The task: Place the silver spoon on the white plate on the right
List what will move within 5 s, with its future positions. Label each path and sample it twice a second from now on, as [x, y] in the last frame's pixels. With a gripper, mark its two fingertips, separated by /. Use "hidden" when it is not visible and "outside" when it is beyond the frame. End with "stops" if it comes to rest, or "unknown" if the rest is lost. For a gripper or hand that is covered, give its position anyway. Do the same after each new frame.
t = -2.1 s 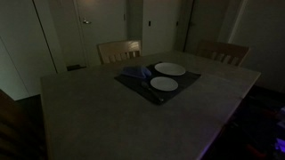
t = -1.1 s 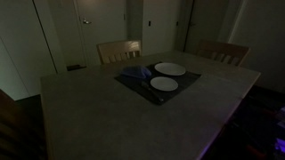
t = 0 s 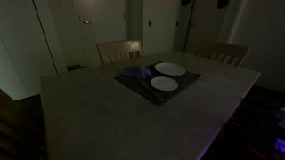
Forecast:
gripper: [219, 7]/[186, 5] [207, 36]/[173, 36] [202, 54]/[168, 55] [198, 58]/[164, 58] [188, 67]/[160, 67] [182, 69]/[160, 71] [185, 68]/[163, 72] [180, 72]/[160, 77] [172, 79]/[153, 82] [165, 86]/[146, 87] [161, 94]/[142, 94]

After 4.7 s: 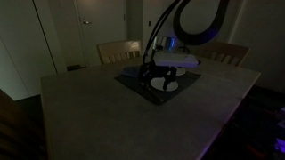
gripper: [163, 89]/[144, 90] [158, 95]/[140, 95] [154, 94]/[136, 92] [156, 92]/[140, 90] [156, 94]/[142, 91] [156, 93]/[142, 91] [156, 92]/[143, 91] [159, 90]/[147, 90] [157, 88]/[145, 88] [158, 91]/[149, 92] [158, 93]/[150, 93]

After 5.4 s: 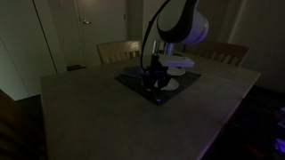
silver spoon: [151, 91] [151, 91] [151, 91] [151, 87] [153, 81] [160, 77] [169, 73] [176, 69] [176, 70] stops
gripper: [157, 95]/[150, 96] [154, 95]/[152, 96] [155, 95]/[152, 96] [155, 91]/[152, 91] [157, 85]/[154, 85] [164, 80]/[161, 80] [173, 76]/[171, 76] [179, 71]/[177, 71] [180, 71]/[178, 72] [180, 74]/[178, 75] [179, 75]/[176, 75]

